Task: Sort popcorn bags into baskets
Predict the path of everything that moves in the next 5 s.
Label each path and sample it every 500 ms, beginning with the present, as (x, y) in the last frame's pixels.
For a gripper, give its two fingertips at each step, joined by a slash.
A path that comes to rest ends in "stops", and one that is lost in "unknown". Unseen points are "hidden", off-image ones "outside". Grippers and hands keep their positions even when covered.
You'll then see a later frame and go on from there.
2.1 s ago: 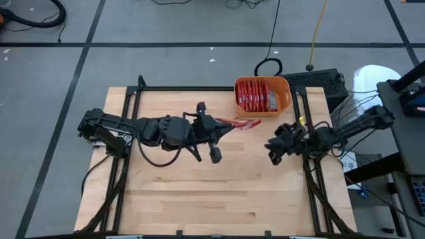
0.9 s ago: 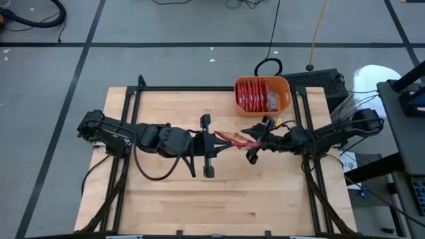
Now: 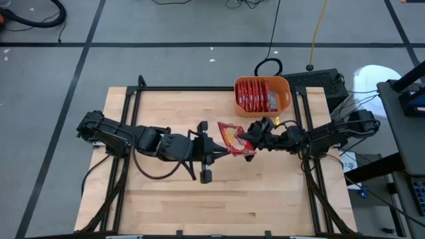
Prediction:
red popcorn bag: (236, 139) (242, 127) (247, 111) (254, 93) (262, 84) (267, 81) (278, 77) (282, 83) (277, 91) (274, 95) (273, 96)
robot's left gripper: (231, 151)/(231, 153) (215, 153)/(220, 163) (202, 135)/(207, 142) (216, 116)/(218, 122) (208, 103)/(211, 109) (195, 106)/(197, 111) (194, 103)/(197, 108) (191, 93)/(193, 99) stops
robot's right gripper: (237, 135)/(236, 136) (240, 129)/(239, 130) (251, 113)/(250, 114) (257, 90)/(257, 91) (266, 81)/(266, 81) (266, 80)/(267, 80) (276, 76)/(277, 76) (282, 81)/(283, 81) (275, 89)/(276, 89) (273, 94)/(274, 94) (273, 94)/(274, 94)

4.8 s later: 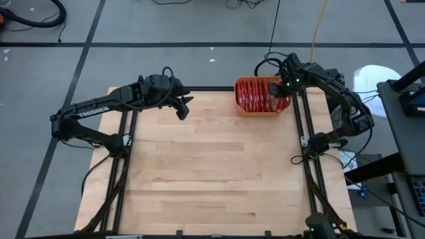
robot's left gripper: (190, 92)/(193, 98) (190, 92)/(193, 97) (190, 93)/(194, 98) (190, 93)/(194, 98) (190, 93)/(193, 98) (190, 93)/(193, 98) (191, 93)/(194, 98) (195, 89)/(198, 94) (190, 96)/(191, 96) (197, 102)/(197, 102) (203, 119)/(203, 119)
robot's right gripper: (275, 97)/(276, 97) (272, 97)/(273, 97) (270, 94)/(274, 94) (271, 95)/(274, 95) (269, 94)/(270, 95) (267, 93)/(271, 95) (266, 85)/(269, 86) (266, 81)/(266, 81) (270, 86)/(270, 86) (266, 96)/(266, 96) (261, 114)/(261, 114)

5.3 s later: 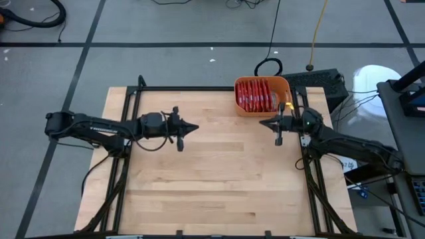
robot's left gripper: (199, 127)/(199, 127) (188, 131)/(188, 131) (179, 132)/(179, 132) (174, 135)/(174, 135) (171, 134)/(171, 134) (169, 135)/(169, 135) (168, 140)/(168, 140) stops
robot's right gripper: (259, 121)/(259, 121) (257, 131)/(257, 131) (258, 139)/(258, 139) (261, 137)/(261, 137) (267, 137)/(267, 137) (266, 142)/(266, 142) stops

